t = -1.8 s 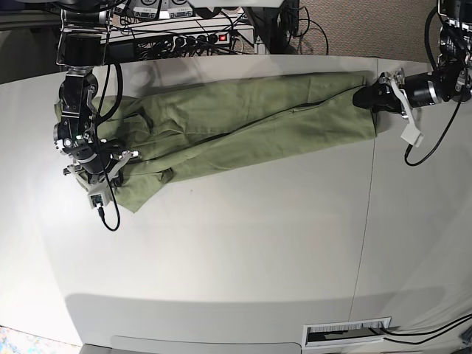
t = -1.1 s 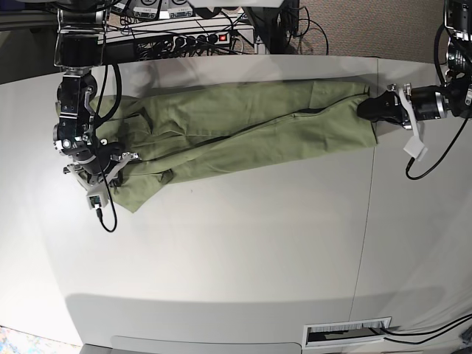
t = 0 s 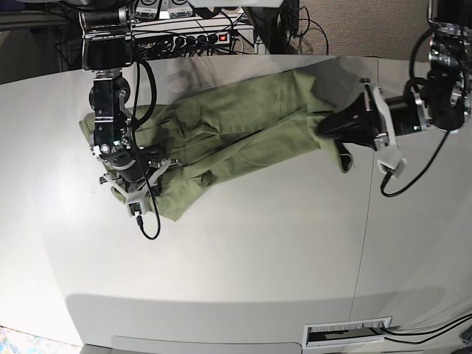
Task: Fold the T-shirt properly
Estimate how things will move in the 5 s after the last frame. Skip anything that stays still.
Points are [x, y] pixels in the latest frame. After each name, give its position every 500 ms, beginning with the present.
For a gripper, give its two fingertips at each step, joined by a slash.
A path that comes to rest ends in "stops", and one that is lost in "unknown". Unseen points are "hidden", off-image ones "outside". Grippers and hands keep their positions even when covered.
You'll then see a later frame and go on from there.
green T-shirt: [209, 136] [203, 138] [199, 137] [206, 135] [220, 130] [227, 126] [221, 128] [214, 130] [205, 135] stops
robot's left gripper: [320, 136]/[319, 134] [284, 142]/[283, 140] [230, 106]/[229, 104] [286, 120]/[285, 118] [351, 117]/[350, 115] [376, 107]/[375, 105] [364, 112]/[362, 110] [308, 104]/[307, 102] [274, 126]/[273, 124] [253, 124]/[250, 119] [261, 109]/[258, 102]
robot's right gripper: [169, 172]/[169, 172] [178, 172]/[178, 172] [180, 171]/[180, 172] [176, 171]/[176, 171] stops

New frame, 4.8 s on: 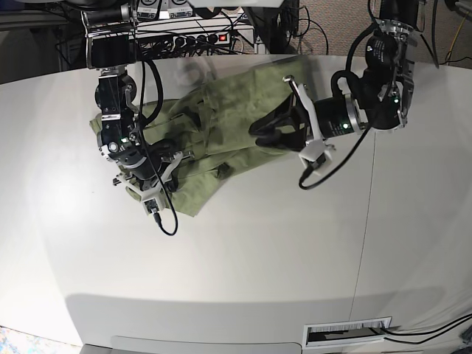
green T-shirt: [203, 134] [207, 138] [211, 142] [224, 138] [226, 132] stops
robot's left gripper: [258, 140]/[252, 130] [271, 114]/[271, 114] [290, 116]/[289, 116] [312, 141]/[312, 141] [316, 141]/[316, 141] stops
robot's right gripper: [176, 170]/[176, 170] [175, 169]/[175, 170] [175, 169]/[174, 169] [177, 163]/[177, 163] [176, 143]/[168, 147] [151, 125]/[141, 129] [113, 115]/[103, 117] [111, 127]/[92, 131] [131, 164]/[115, 167] [151, 173]/[135, 178] [148, 169]/[138, 171]

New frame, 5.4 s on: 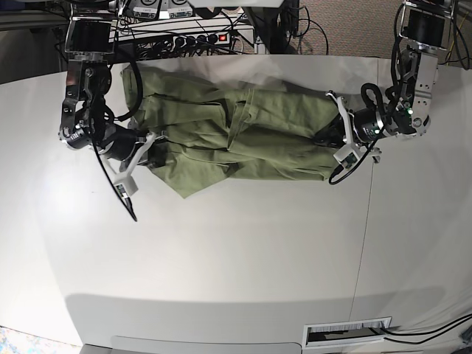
robot's right gripper: [163, 154]/[163, 154] [164, 146]/[160, 148] [159, 162]/[142, 167] [166, 165]/[164, 165] [167, 175]/[165, 176] [156, 134]/[155, 135] [131, 150]/[119, 157] [125, 109]/[110, 116] [144, 111]/[131, 113] [163, 119]/[150, 121] [182, 115]/[180, 115]

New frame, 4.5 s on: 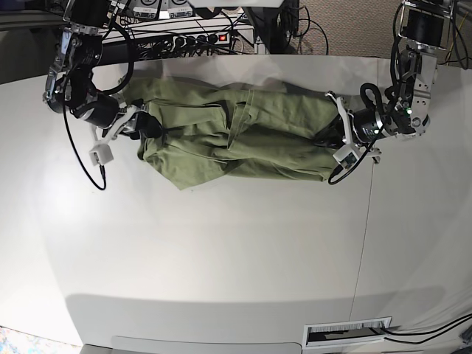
green T-shirt: [231, 131] [220, 133] [209, 135] [210, 136] [228, 137] [245, 139] [259, 142] [272, 144] [282, 145] [296, 149] [312, 151]
robot's left gripper: [318, 144]/[318, 144] [318, 144]/[318, 144] [304, 139]/[304, 139] [271, 132]/[270, 131] [253, 120]/[253, 120] [271, 132]/[271, 132] [283, 140]/[283, 140] [298, 144]/[294, 139] [323, 161]/[315, 153] [384, 168]/[375, 162] [383, 165]/[374, 158]
robot's right gripper: [161, 119]/[149, 121] [182, 115]/[180, 116] [145, 123]/[143, 123] [146, 153]/[144, 154] [232, 146]/[230, 148] [250, 127]/[248, 128] [272, 122]/[270, 124] [269, 141]/[267, 143] [286, 140]/[284, 142] [307, 141]/[305, 143] [335, 137]/[327, 146]

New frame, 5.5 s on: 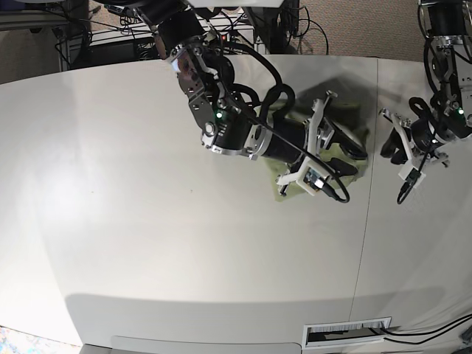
green T-shirt: [313, 149] [311, 149] [311, 149] [311, 149] [311, 149] [312, 149] [312, 147] [312, 146] [314, 144] [317, 142] [318, 138]
robot's left gripper: [392, 163]/[383, 157] [394, 163]/[385, 156] [393, 164]/[384, 158] [393, 164]/[384, 158] [391, 167]/[382, 161] [390, 167]/[381, 161] [390, 167]/[381, 161] [411, 174]/[402, 169] [421, 173]/[416, 171] [432, 158]/[426, 156] [411, 135]/[410, 135]
robot's right gripper: [359, 149]/[351, 163] [323, 150]/[320, 155] [271, 109]/[271, 109] [270, 100]/[261, 117] [273, 99]/[264, 115] [295, 95]/[289, 109] [333, 104]/[331, 109] [350, 84]/[349, 89] [358, 144]/[356, 149] [371, 152]/[369, 157] [335, 195]/[335, 196]

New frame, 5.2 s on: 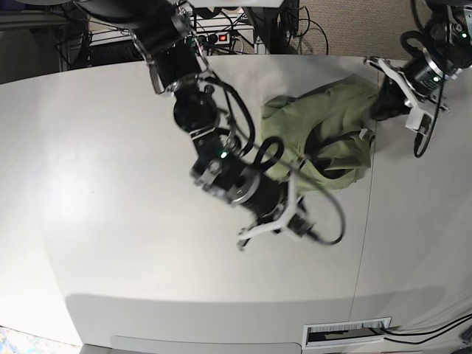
green T-shirt: [318, 138] [317, 140] [317, 140] [324, 153] [328, 164] [328, 171] [318, 176] [299, 177] [294, 178] stops
robot's left gripper: [372, 119]/[371, 119] [329, 95]/[328, 94] [315, 95]/[314, 94] [340, 122]/[339, 122] [357, 143]/[356, 143] [367, 171]/[366, 171] [357, 184]/[356, 183] [335, 191]/[334, 190] [376, 187]/[375, 187] [390, 143]/[389, 143] [405, 84]/[404, 84]
robot's right gripper: [304, 220]/[304, 221] [287, 224]/[286, 225] [264, 214]/[264, 214] [260, 189]/[260, 190] [269, 167]/[268, 168] [263, 130]/[263, 131] [269, 155]/[268, 156] [262, 190]/[261, 191] [207, 199]/[206, 200] [180, 142]/[179, 142] [172, 93]/[171, 94]

